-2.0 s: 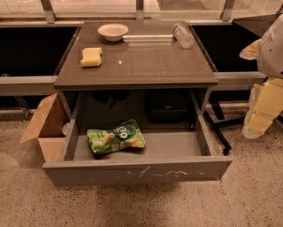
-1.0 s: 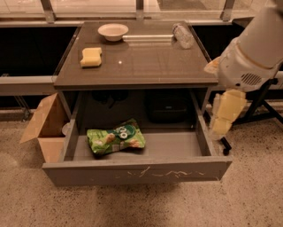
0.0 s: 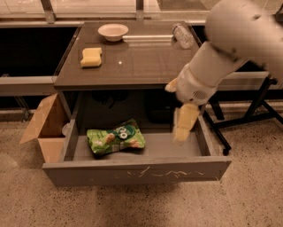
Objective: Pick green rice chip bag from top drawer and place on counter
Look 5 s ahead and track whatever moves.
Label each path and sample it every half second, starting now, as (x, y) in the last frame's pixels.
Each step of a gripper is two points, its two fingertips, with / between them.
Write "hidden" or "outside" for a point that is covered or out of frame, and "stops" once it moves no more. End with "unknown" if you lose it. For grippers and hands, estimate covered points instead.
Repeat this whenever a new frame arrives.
green rice chip bag: (116, 138) (116, 138) (116, 138) (116, 138) (116, 138) (116, 138) (116, 138) (116, 138) (116, 138) (115, 135) (114, 129)
robot gripper: (178, 142)/(166, 88) (158, 147)/(147, 99) (144, 148)/(138, 102) (135, 147)/(131, 102) (124, 144)/(119, 100) (113, 143)/(109, 101) (104, 146)/(103, 106) (99, 151)/(100, 113) (96, 152)/(98, 119) (95, 150)/(96, 123) (94, 139)/(95, 125)

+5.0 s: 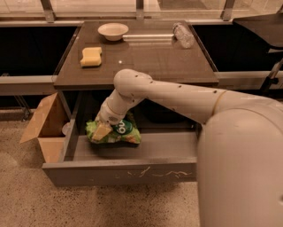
green rice chip bag: (114, 129) (120, 121) (129, 112) (129, 108) (127, 96) (130, 85) (132, 74) (135, 65) (144, 46) (146, 42) (145, 39)
robot gripper: (94, 139)/(95, 125) (103, 127)/(102, 113) (115, 116)/(114, 101) (115, 111)/(113, 95) (114, 96)/(111, 78) (115, 86)/(113, 67) (117, 76)/(115, 56) (120, 67)/(117, 48) (128, 47)/(126, 31) (131, 42)/(130, 26) (131, 38)/(131, 24)

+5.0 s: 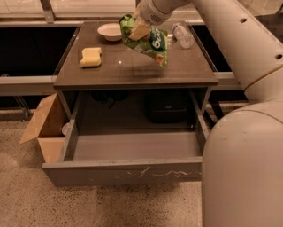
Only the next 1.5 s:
green rice chip bag: (145, 39) (143, 39) (144, 38) (140, 51)
robot gripper: (131, 38)/(131, 24) (130, 37)/(131, 23) (130, 35)/(131, 22) (132, 44)/(137, 8)

